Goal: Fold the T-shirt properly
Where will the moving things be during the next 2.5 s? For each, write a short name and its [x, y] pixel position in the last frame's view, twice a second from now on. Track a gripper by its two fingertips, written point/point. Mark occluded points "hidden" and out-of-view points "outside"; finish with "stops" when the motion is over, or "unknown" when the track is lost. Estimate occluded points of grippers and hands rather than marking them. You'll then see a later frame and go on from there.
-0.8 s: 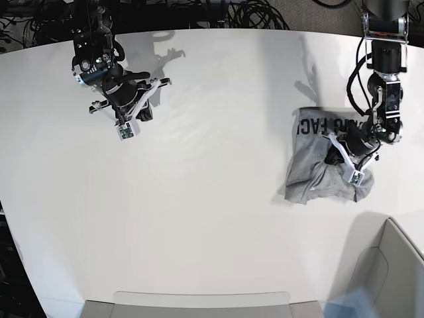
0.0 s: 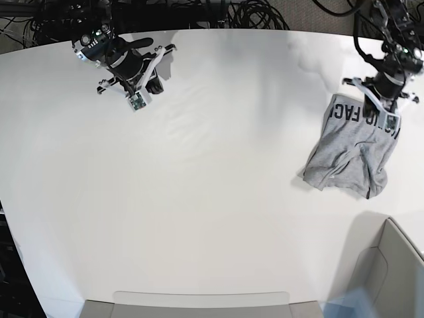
robot's left gripper: [358, 107]/[358, 107] [336, 39]/[336, 39] outside outside outside outside
robot's right gripper: [155, 92]/[154, 92] [164, 32]/[163, 32] outside outside outside [89, 9]/[89, 9]

